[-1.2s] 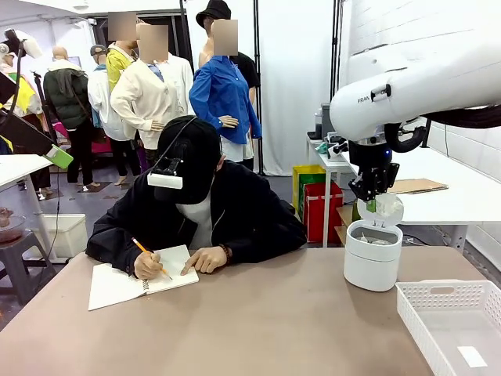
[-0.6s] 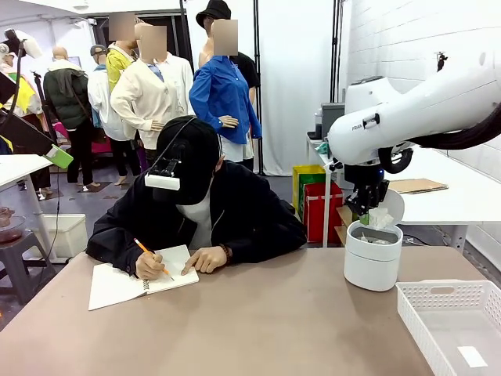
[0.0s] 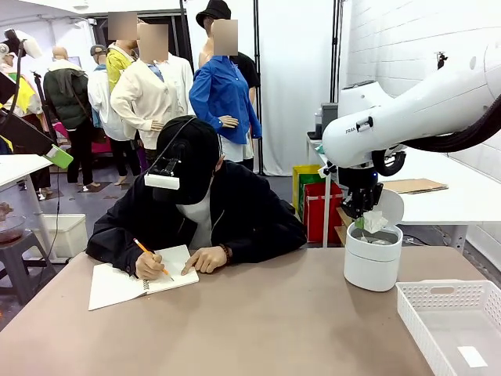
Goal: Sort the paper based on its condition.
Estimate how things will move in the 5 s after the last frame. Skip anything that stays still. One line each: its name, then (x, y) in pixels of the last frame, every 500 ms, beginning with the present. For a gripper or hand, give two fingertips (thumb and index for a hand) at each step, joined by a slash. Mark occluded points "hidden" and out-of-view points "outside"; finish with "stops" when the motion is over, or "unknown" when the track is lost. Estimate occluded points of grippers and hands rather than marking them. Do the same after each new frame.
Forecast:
crumpled white paper: (373, 221) (375, 234) (377, 239) stops
hand on the left: (160, 261)/(164, 268) (160, 261)/(164, 268) (160, 261)/(164, 268) (160, 261)/(164, 268) (159, 261)/(163, 269) (158, 261)/(162, 269) (157, 262)/(161, 269) (156, 262)/(160, 269) (155, 262)/(158, 269) (153, 261)/(157, 268) (150, 260)/(155, 268)
robot's right gripper: (366, 223)/(359, 228) (368, 220)/(354, 229) (365, 213)/(343, 228) (353, 213)/(332, 230) (356, 213)/(335, 229) (354, 213)/(333, 229) (315, 206)/(291, 223) (284, 167)/(259, 186) (274, 143)/(247, 155) (267, 141)/(238, 149) (256, 145)/(225, 152)

